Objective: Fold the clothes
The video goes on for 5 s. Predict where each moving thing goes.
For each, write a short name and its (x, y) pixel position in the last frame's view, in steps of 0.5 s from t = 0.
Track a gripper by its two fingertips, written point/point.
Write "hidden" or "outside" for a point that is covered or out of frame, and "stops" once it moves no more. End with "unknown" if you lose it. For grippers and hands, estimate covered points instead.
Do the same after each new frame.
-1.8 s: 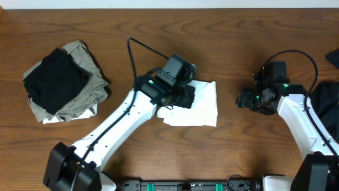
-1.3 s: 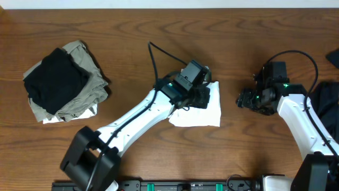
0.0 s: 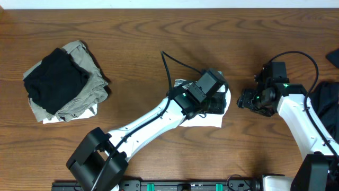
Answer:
robot's left gripper: (219, 104)/(226, 104) (188, 81)/(197, 81) (170, 88)/(179, 87) (171, 99)/(180, 98) (174, 118)/(183, 118) (170, 124)/(179, 125) (163, 109)/(172, 109) (167, 82)/(175, 83) (171, 104)/(178, 105) (175, 125)/(177, 125) (172, 94)/(178, 95)
robot's right gripper: (239, 102)/(254, 108) (231, 98)/(247, 102) (212, 104)/(226, 106) (204, 128)/(212, 128) (220, 120)/(225, 120) (218, 108)/(225, 109) (222, 94)/(230, 96) (200, 105)/(208, 105) (201, 118)/(210, 118) (213, 100)/(227, 100) (213, 93)/(227, 92)

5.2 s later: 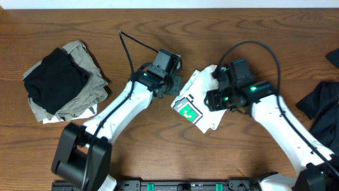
white T-shirt with green print: (202, 99) (202, 99) (198, 99) (194, 100) (193, 100) (193, 100) (193, 100) (194, 100) (197, 100) (197, 102) (193, 105)
robot's left gripper: (172, 83)/(179, 84) (185, 96)/(191, 97) (180, 111)/(184, 112) (178, 118)/(182, 119) (178, 118)/(182, 118) (178, 118)/(182, 118) (178, 118)/(182, 118) (178, 118)/(182, 118) (179, 119)/(183, 119) (179, 119)/(183, 119) (171, 118)/(176, 118)
robot's right gripper: (205, 102)/(217, 100) (202, 127)/(209, 125) (203, 126)/(214, 124) (207, 120)/(221, 117) (212, 114)/(227, 111) (209, 116)/(221, 116) (209, 118)/(217, 118) (211, 121)/(211, 121) (220, 118)/(220, 118) (224, 126)/(225, 126) (227, 122)/(228, 123)

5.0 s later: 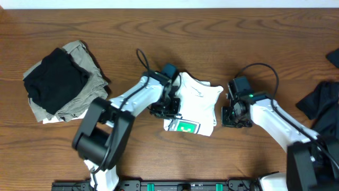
white T-shirt with green print: (193, 105) (192, 105) (190, 104) (189, 103) (188, 102) (184, 101) (179, 99) (168, 94) (128, 73) (96, 66) (72, 68)
robot's left gripper: (171, 118)/(176, 118) (167, 107)/(177, 108) (164, 106)/(176, 107) (152, 93)/(173, 95) (160, 95)/(179, 99) (166, 97)/(183, 100) (176, 101)/(177, 101) (155, 94)/(156, 94) (119, 60)/(119, 60) (75, 62)/(76, 62) (49, 67)/(50, 67)
robot's right gripper: (227, 122)/(228, 123) (209, 117)/(209, 117) (209, 123)/(209, 123) (207, 122)/(208, 121) (207, 122)/(208, 122) (207, 122)/(208, 122) (207, 122)/(208, 122) (225, 95)/(235, 95) (239, 100)/(249, 100) stops

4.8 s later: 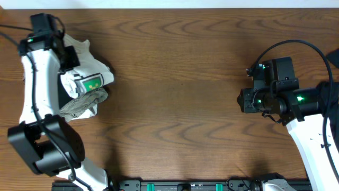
white T-shirt with green print: (82, 68) (58, 69) (61, 73) stops
robot's left gripper: (64, 65)/(65, 65) (39, 72)/(42, 70) (29, 82)/(38, 72) (42, 68)/(51, 59) (52, 81)/(59, 73) (47, 90)/(54, 81) (46, 94)/(53, 85) (37, 78)/(47, 67) (96, 56)/(124, 54) (102, 66)/(131, 66) (95, 91)/(126, 96)
robot's right gripper: (239, 99)/(250, 99) (239, 100)/(250, 99) (239, 101)/(250, 100) (239, 101)/(250, 100) (239, 102)/(250, 102) (239, 102)/(250, 102) (239, 103)/(250, 102) (232, 97)/(255, 96) (232, 71)/(260, 70) (237, 83)/(266, 83) (247, 118)/(278, 117)

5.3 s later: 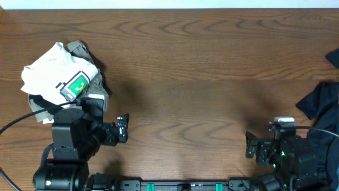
robot's left gripper: (99, 113)/(128, 116) (99, 116)/(128, 120) (99, 116)/(128, 120) (99, 116)/(128, 120) (99, 116)/(128, 120) (99, 116)/(128, 120) (99, 116)/(128, 120) (99, 119)/(128, 123) (100, 119)/(127, 122) (96, 109)/(124, 110) (97, 107)/(125, 109)
robot's right gripper: (247, 134)/(277, 133) (247, 136)/(277, 135) (259, 139)/(290, 140) (258, 112)/(290, 113) (250, 105)/(280, 106) (247, 106)/(276, 106) stops

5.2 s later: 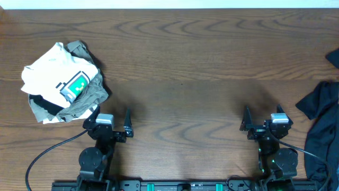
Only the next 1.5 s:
robot's left gripper: (100, 107)/(128, 110) (92, 108)/(121, 108) stops

